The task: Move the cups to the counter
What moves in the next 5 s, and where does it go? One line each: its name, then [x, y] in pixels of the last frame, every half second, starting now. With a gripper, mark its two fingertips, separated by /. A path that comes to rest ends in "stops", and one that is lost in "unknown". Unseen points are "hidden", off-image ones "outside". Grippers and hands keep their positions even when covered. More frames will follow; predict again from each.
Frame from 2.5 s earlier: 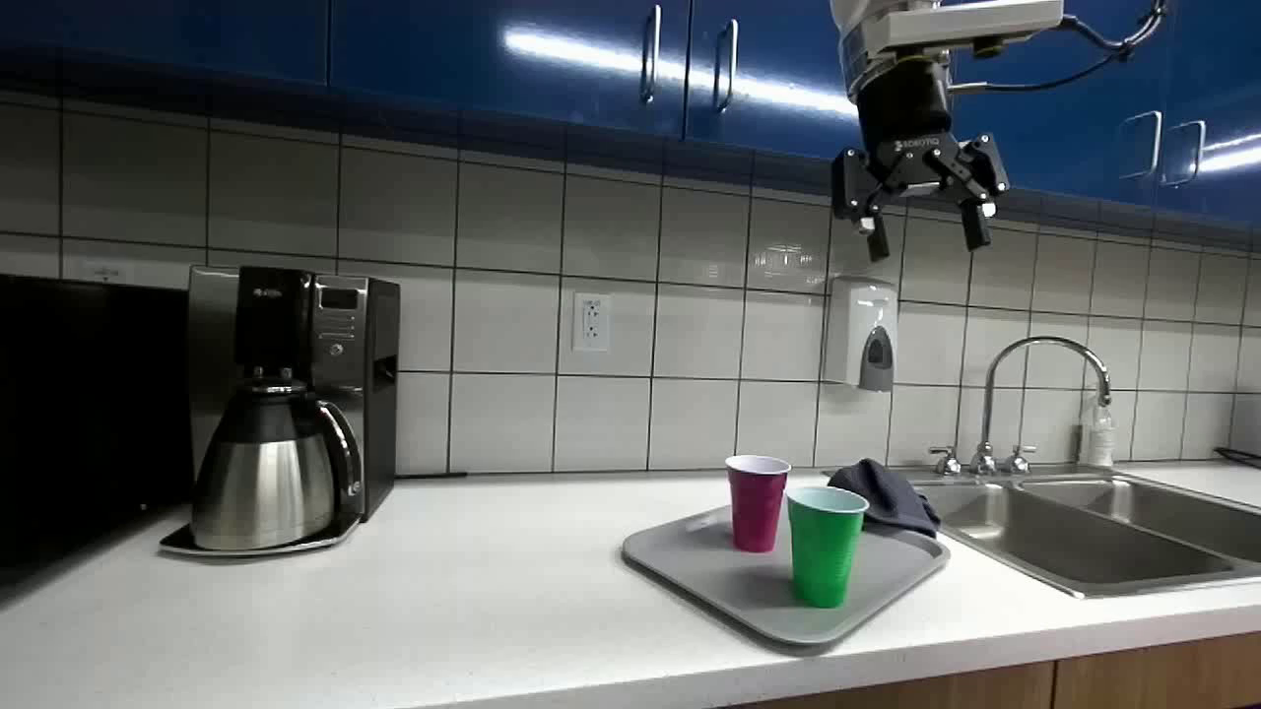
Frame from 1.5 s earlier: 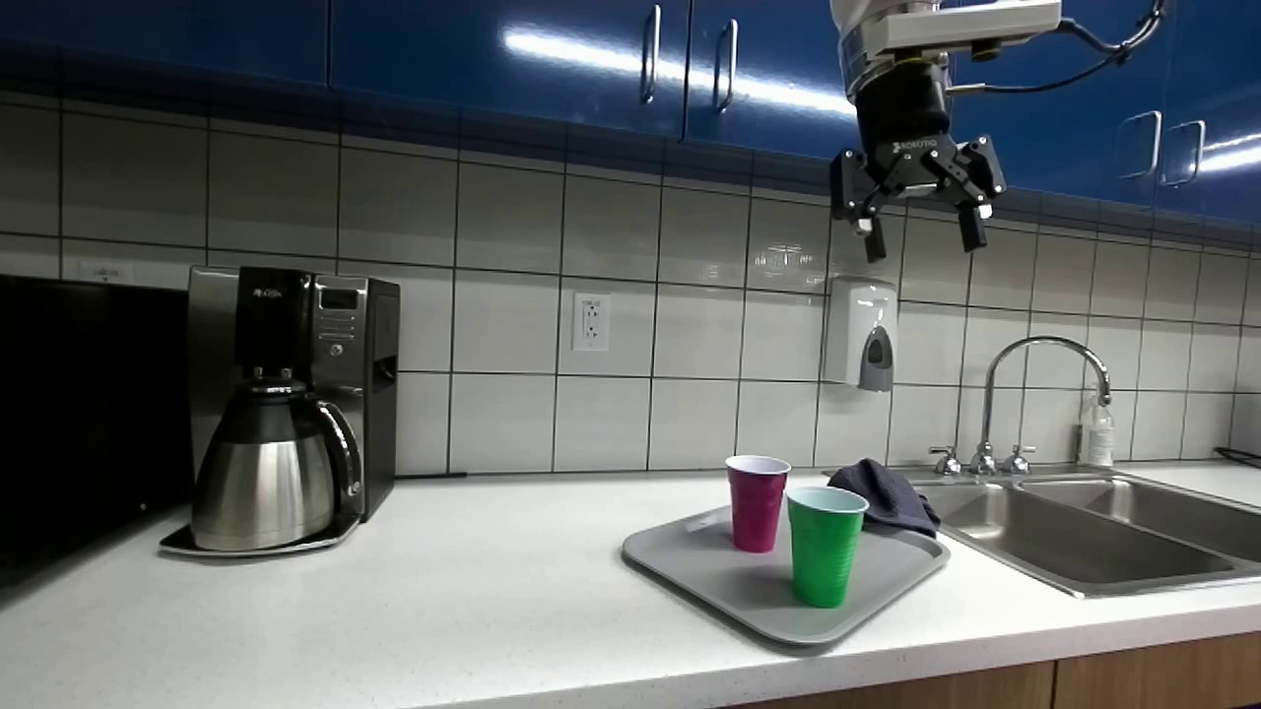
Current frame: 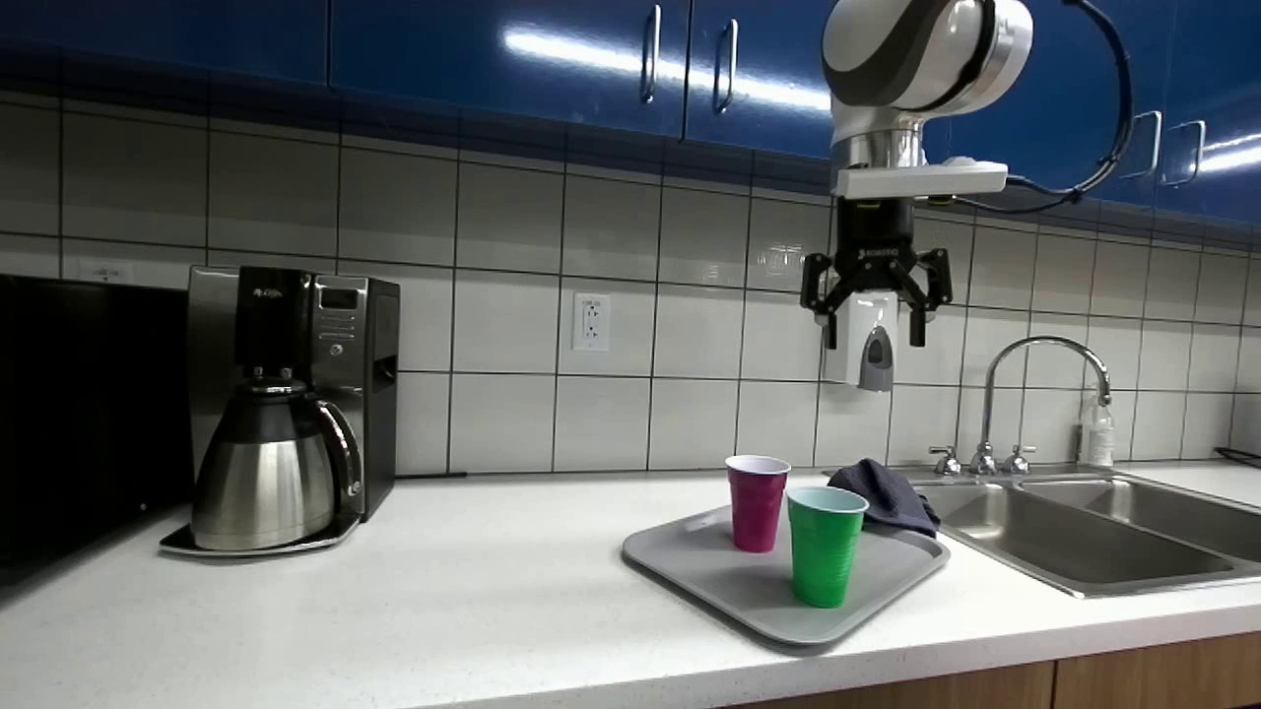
green plastic cup: [824, 544] [824, 544] [824, 544] [824, 544] [824, 544] [824, 544] [824, 544] [824, 544] [818, 538] [812, 532] [806, 506]
gripper: [913, 345]/[835, 348] [896, 385]/[820, 387] [889, 411]/[816, 414] [882, 434]/[810, 437] [884, 458]/[811, 462] [888, 482]/[816, 486] [895, 504]/[824, 509] [883, 528]/[829, 531] [856, 535]/[845, 536] [846, 528]/[842, 528] [836, 497]/[832, 497]

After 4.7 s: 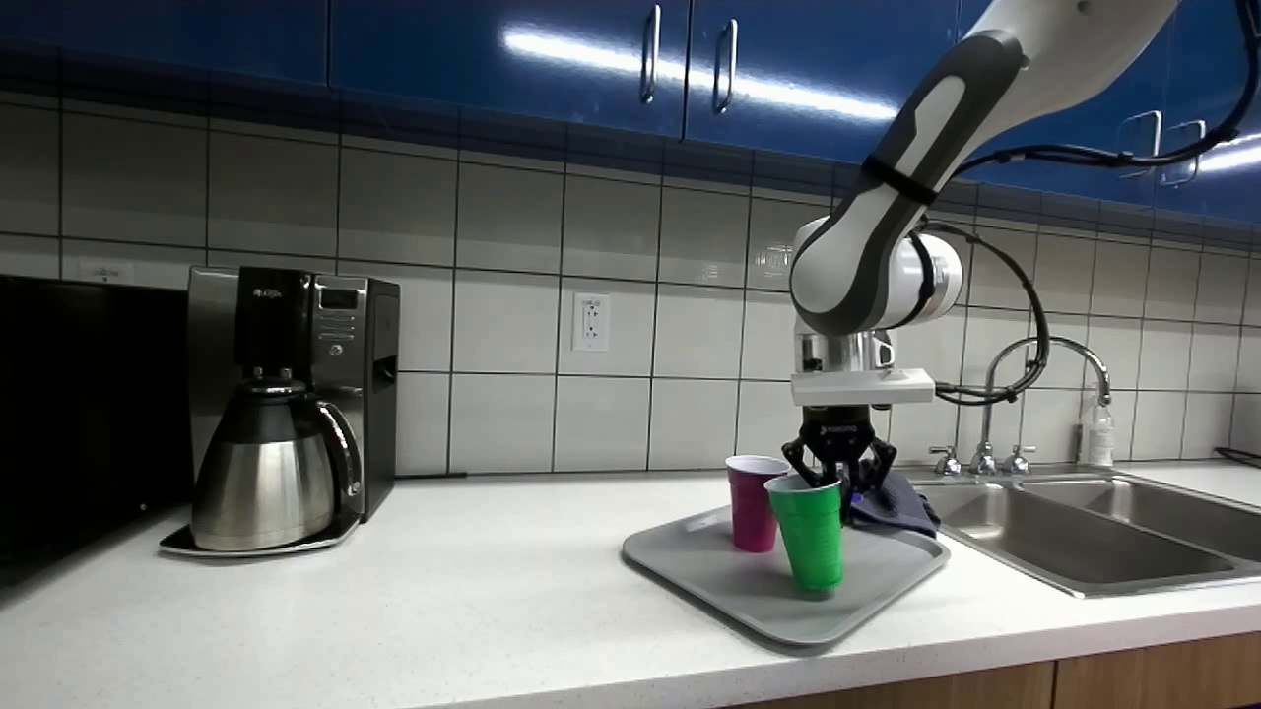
green plastic cup: [810, 530] [805, 495] [826, 483] [859, 484] [892, 493] [923, 505] [952, 516] [981, 523] [1007, 542] [1007, 548] [1017, 551]
gripper: [842, 520]/[838, 520] [837, 488]/[833, 488] [858, 475]/[853, 475] [894, 477]/[889, 477] [925, 486]/[921, 486] [958, 500]/[953, 500] [986, 508]/[981, 508] [1019, 518]/[1013, 518] [1044, 536]/[1038, 535] [1052, 546]/[1029, 543] [1067, 538]/[994, 526]

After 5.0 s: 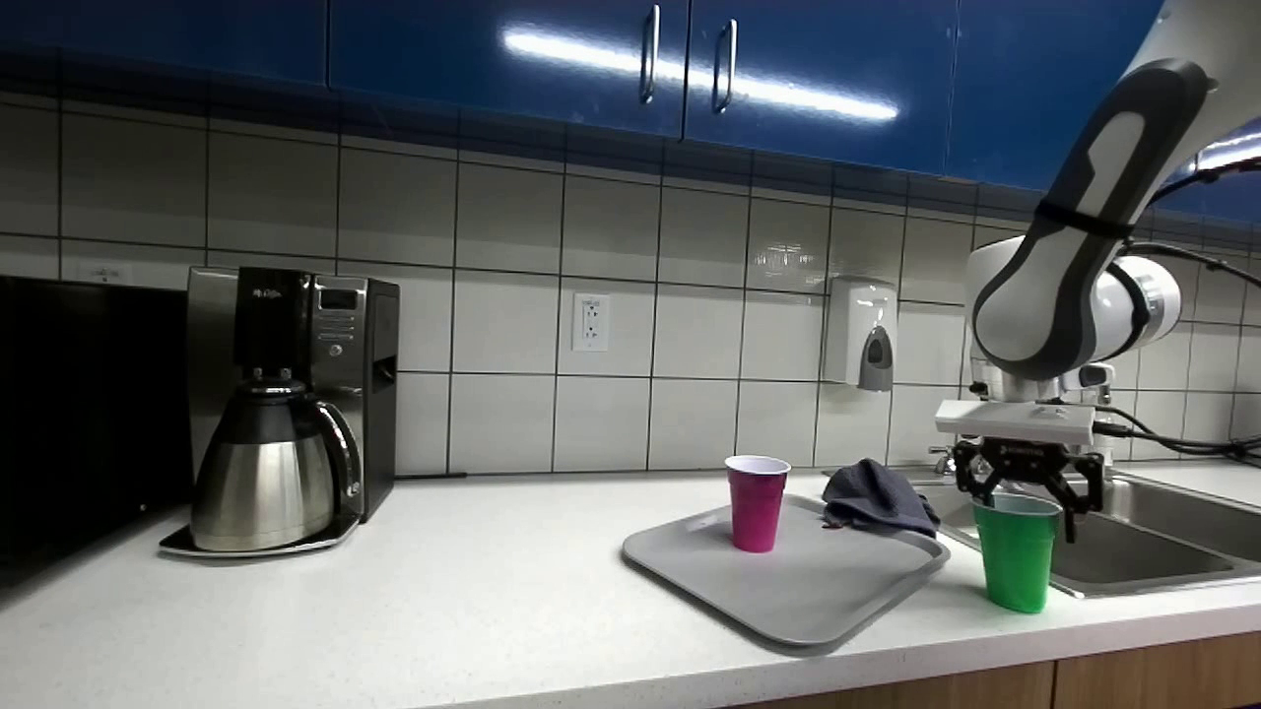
gripper: [1067, 538]/[994, 526] [1052, 505]/[968, 491] [1014, 472]/[934, 459] [988, 459]/[911, 447] [945, 444]/[872, 430] [902, 438]/[833, 425] [863, 450]/[797, 438] [837, 463]/[773, 453] [824, 478]/[761, 469] [816, 494]/[765, 486] [793, 496]/[780, 494]

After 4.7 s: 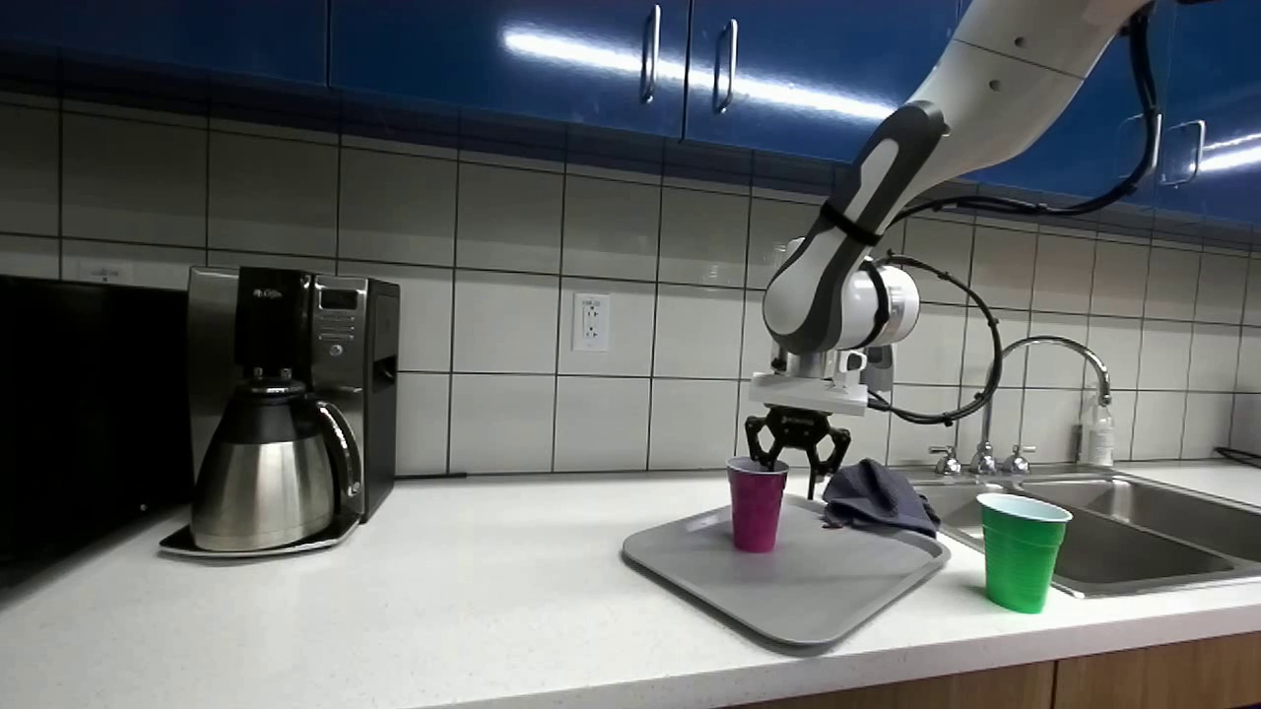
magenta plastic cup: [757, 502] [757, 504] [751, 496] [745, 487] [732, 474] [712, 468] [685, 470] [651, 467] [619, 464] [605, 473] [602, 489]
gripper: [809, 495]/[770, 489] [786, 494]/[783, 494] [779, 490]/[777, 490] [773, 478]/[771, 478] [763, 464]/[760, 463] [740, 458]/[738, 458] [715, 460]/[713, 459] [682, 457]/[680, 457] [647, 450]/[645, 450] [636, 457]/[633, 456] [633, 474]/[631, 474]

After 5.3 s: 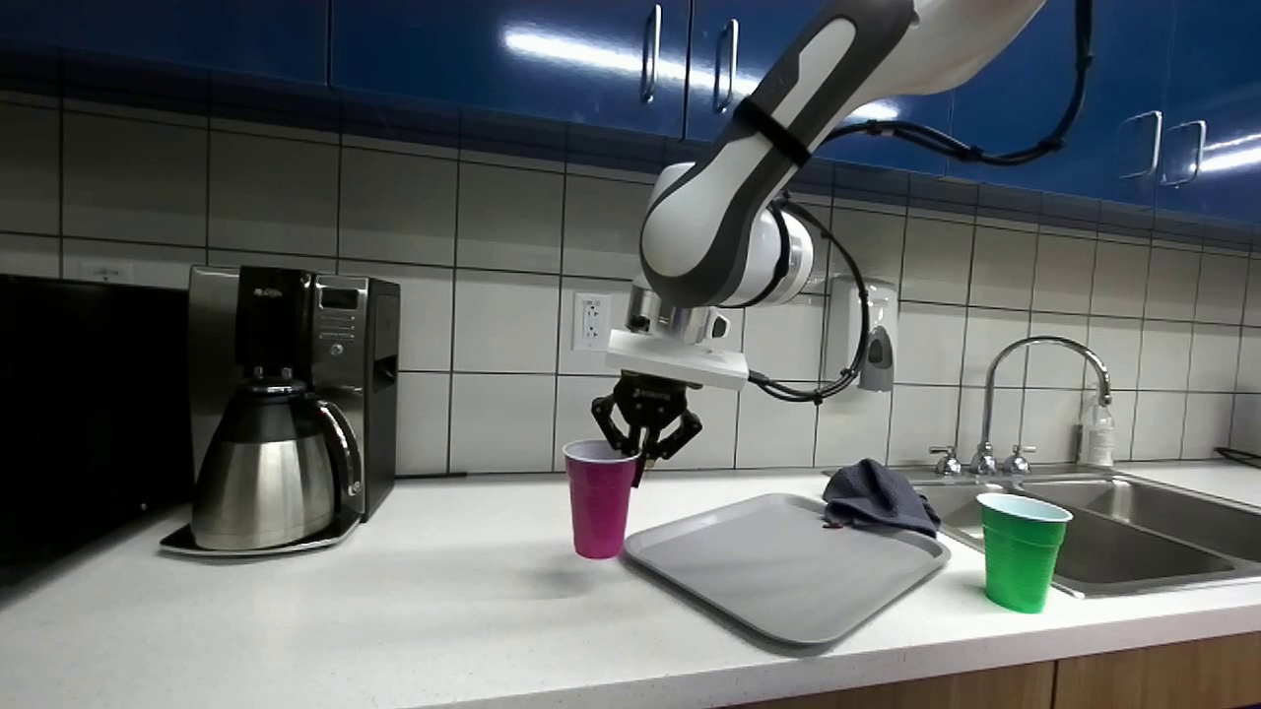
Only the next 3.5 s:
magenta plastic cup: [601, 498] [604, 516] [605, 528] [611, 539] [621, 550] stops
gripper: [634, 484]/[631, 484] [639, 501]/[637, 500] [640, 514]/[638, 513] [645, 526]/[642, 525] [659, 537]/[639, 533] [680, 521]/[618, 509] [694, 488]/[619, 471] [718, 459]/[645, 441]

